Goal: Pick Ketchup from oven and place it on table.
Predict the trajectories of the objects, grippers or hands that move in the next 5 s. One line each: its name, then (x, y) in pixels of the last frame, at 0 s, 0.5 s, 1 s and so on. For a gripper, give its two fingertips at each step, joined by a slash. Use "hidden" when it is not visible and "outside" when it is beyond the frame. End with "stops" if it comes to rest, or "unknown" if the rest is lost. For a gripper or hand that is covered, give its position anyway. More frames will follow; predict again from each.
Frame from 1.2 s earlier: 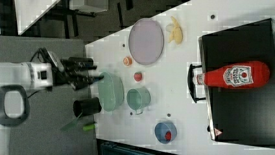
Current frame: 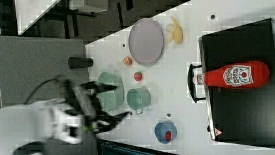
red ketchup bottle: (235, 75) (235, 75) (235, 75) (235, 75) (236, 76) (236, 76) (217, 69) (162, 63) (149, 70) (138, 78) (137, 85)
black robot gripper: (118, 87)/(130, 112) (162, 81)/(172, 109) (197, 73)/(204, 103) (218, 65)/(223, 95) (231, 63)/(234, 90) (234, 66)/(235, 88) (211, 59)/(215, 80) (156, 53)/(164, 74) (144, 62)/(152, 79) (134, 71)/(142, 85) (132, 77)/(140, 90)

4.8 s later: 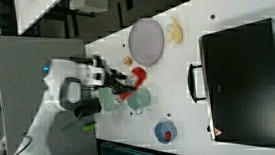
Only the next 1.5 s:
red ketchup bottle: (132, 83) (146, 87) (159, 91) (167, 93)
black robot gripper: (128, 77)/(137, 89) (138, 78)/(146, 91) (149, 79)/(155, 93) (154, 79)/(160, 94)

